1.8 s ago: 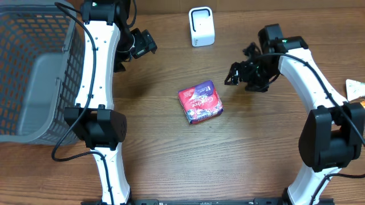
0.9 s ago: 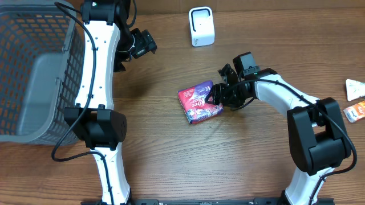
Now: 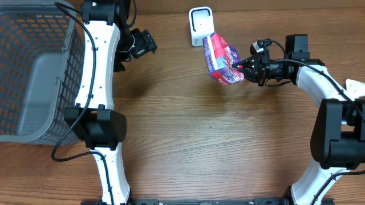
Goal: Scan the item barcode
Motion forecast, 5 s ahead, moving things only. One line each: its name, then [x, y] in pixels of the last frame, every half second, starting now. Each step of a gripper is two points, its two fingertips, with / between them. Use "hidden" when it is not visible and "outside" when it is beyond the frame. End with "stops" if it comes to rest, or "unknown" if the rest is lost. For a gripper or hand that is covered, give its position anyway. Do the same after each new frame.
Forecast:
pink and purple Carefree pack: [222, 59] [208, 66] [206, 56] [212, 26] [208, 11] [198, 15] [221, 9] [245, 2] hidden hidden hidden
robot's right gripper: [232, 69]/[232, 70] [218, 75]/[218, 76] [217, 65]/[217, 65] [223, 41]/[224, 41] [224, 5]/[225, 6] [201, 24]/[202, 24] [206, 24]/[207, 24] [264, 5]/[265, 6] outside outside [357, 89]/outside

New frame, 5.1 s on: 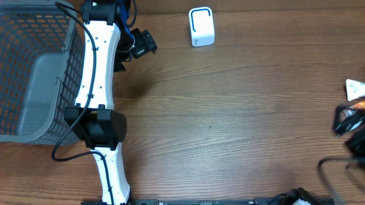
robot's right gripper: [339, 107]/[363, 134] [325, 124]/[350, 150] [314, 117]/[341, 135] [265, 129]/[294, 116] [262, 121]/[291, 111] [266, 118]/[295, 112] [270, 116]/[300, 113] [274, 115]/[306, 114] stops

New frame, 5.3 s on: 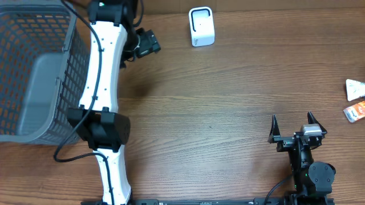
robot's left gripper: [128, 65]/[155, 52] [128, 37]/[161, 34] [93, 98]/[129, 96] [100, 121]/[132, 120] [99, 114]/[132, 114] [104, 115]/[136, 116] [108, 120]/[138, 120] [102, 122]/[133, 119] stops

